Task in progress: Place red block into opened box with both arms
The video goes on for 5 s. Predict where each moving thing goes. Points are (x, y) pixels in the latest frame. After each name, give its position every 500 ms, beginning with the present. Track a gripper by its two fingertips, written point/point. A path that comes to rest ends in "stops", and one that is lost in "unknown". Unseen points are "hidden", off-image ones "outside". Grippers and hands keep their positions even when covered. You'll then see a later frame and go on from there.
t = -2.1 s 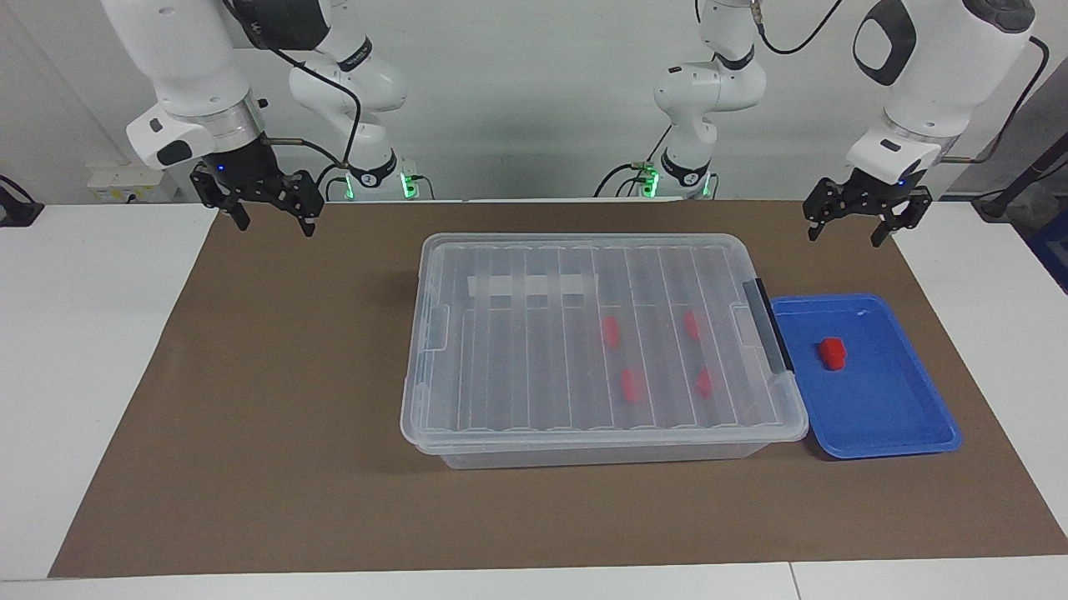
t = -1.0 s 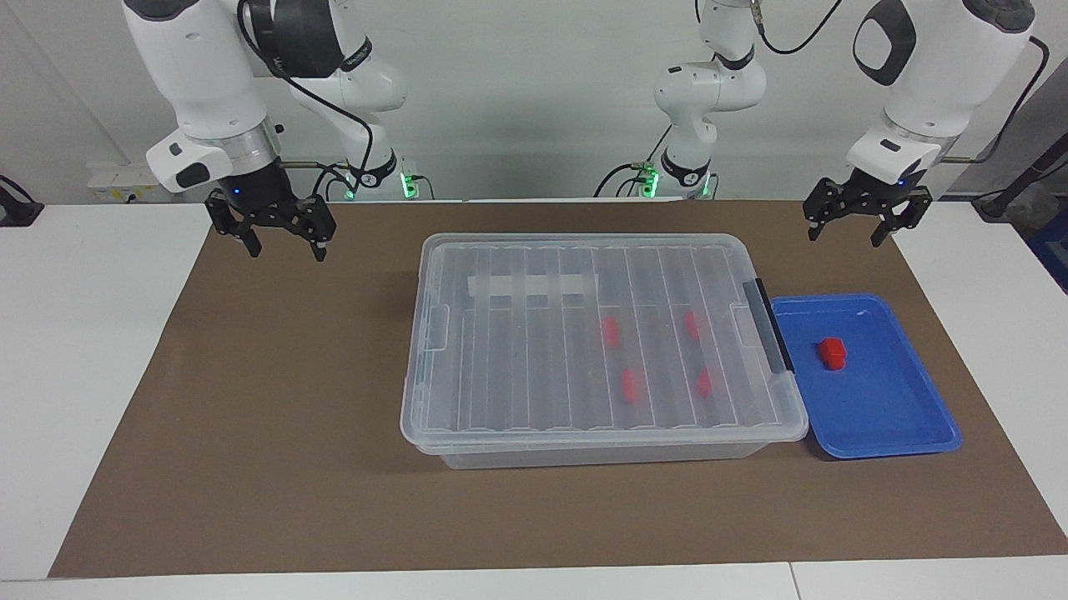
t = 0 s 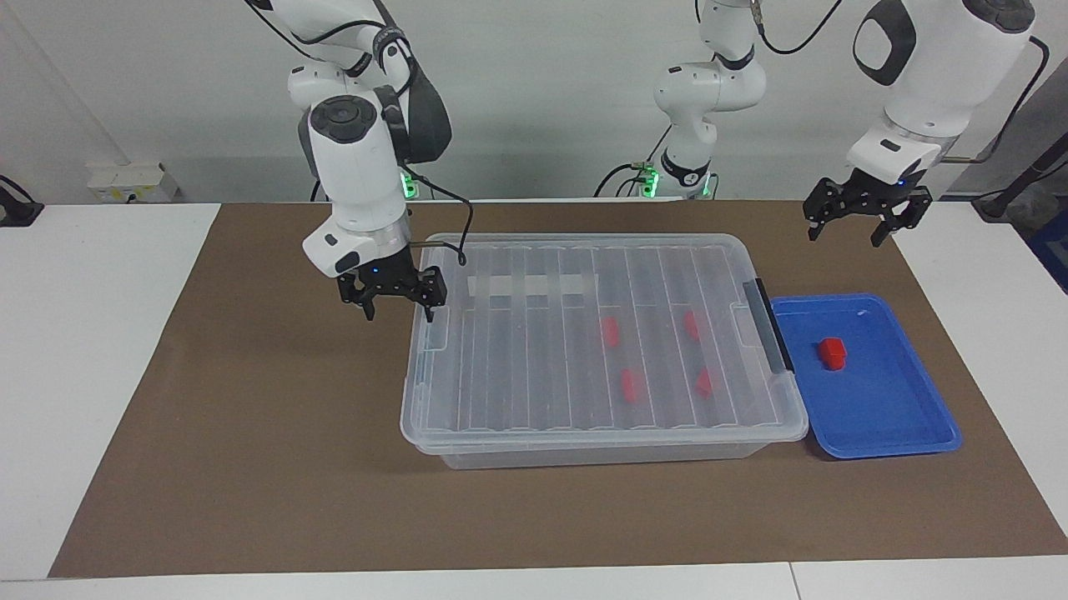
clear plastic box lid: (597, 335) (597, 335) (573, 336) (531, 336) (509, 337) (483, 337) (465, 337) (454, 337) stops
robot's left gripper: (817, 237)/(875, 241) (817, 237)/(875, 241) (817, 237)/(875, 241) (813, 237)/(872, 241) (833, 239)/(891, 240) (854, 298)/(905, 294) (817, 332)/(862, 328) (813, 342)/(858, 343) (806, 347)/(851, 349) (811, 351)/(841, 352) (819, 351)/(835, 352)
robot's right gripper: (374, 316)/(428, 318) (382, 317)/(435, 318) (353, 322)/(407, 320) (306, 325)/(362, 318) (283, 327)/(339, 319) (256, 329)/(313, 318) (237, 330)/(295, 317) (230, 329)/(287, 317) (239, 314)/(299, 309) (256, 280)/(315, 285) (242, 262)/(303, 268)

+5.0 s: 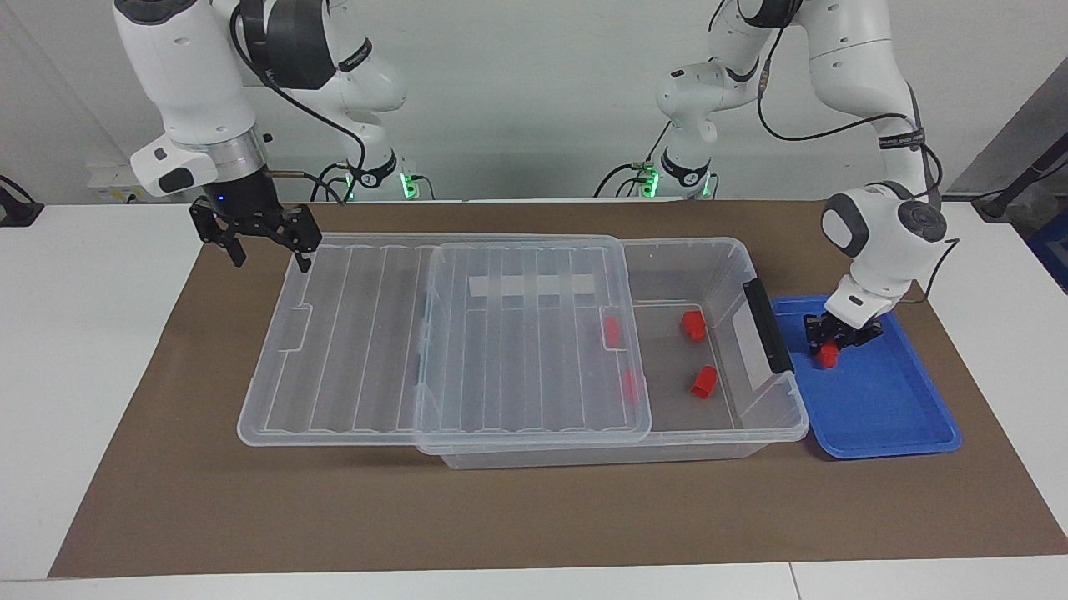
red block: (828, 353) (852, 333) (766, 313) (694, 335) (665, 340) (660, 346) stops
robot's left gripper: (818, 351)/(835, 352) (841, 327)/(858, 328) (751, 311)/(768, 306) (679, 340)/(694, 334) (653, 345)/(668, 341) (651, 347)/(666, 343) (650, 355)/(665, 351) (644, 357)/(675, 349) (653, 348)/(686, 338) (712, 303)/(753, 293) (820, 260)/(877, 254)
robot's right gripper: (244, 262)/(304, 268) (233, 259)/(293, 266) (235, 233)/(296, 240) (236, 221)/(298, 227) (244, 223)/(306, 228) (248, 222)/(310, 227) (245, 225)/(306, 231) (245, 245)/(286, 250) (244, 288)/(245, 288) (240, 315)/(240, 315) (248, 331)/(248, 331)

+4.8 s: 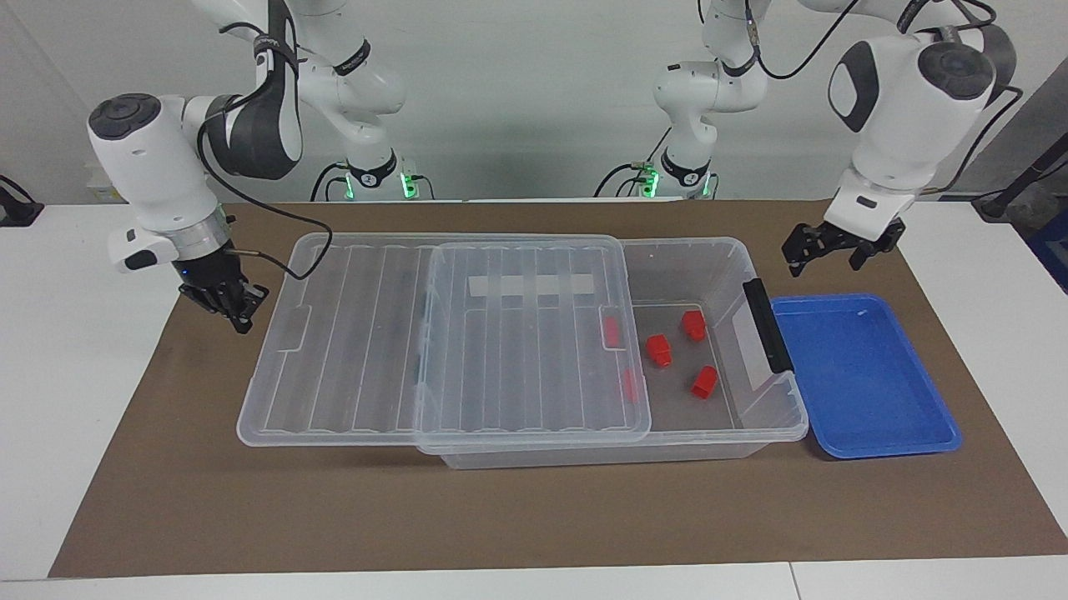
clear plastic box lid: (452, 337) (452, 337) (469, 337) (509, 337) (545, 336) (572, 335) (587, 335) (593, 335) stops
robot's left gripper: (798, 272)/(854, 265) (821, 257)/(877, 251) (822, 223)/(879, 217) stops
robot's right gripper: (245, 329)/(245, 329) (258, 333)/(258, 333) (281, 334)/(282, 334) (322, 332)/(323, 332) (357, 327)/(357, 327) (389, 321)/(389, 321) (399, 318)/(399, 318) (406, 316)/(406, 316) (409, 315)/(409, 315) (389, 309)/(389, 308) (325, 294)/(348, 294)

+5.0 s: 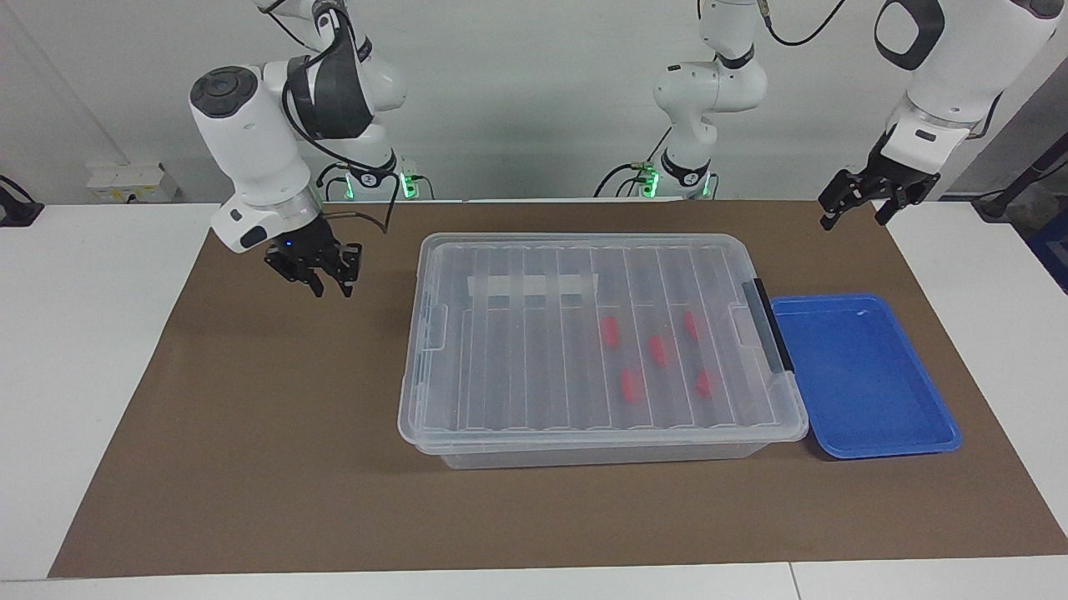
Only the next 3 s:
robot's right gripper: (322, 292)/(348, 292) (273, 260)/(331, 263) (252, 220)/(315, 224) (252, 209)/(314, 214) stops

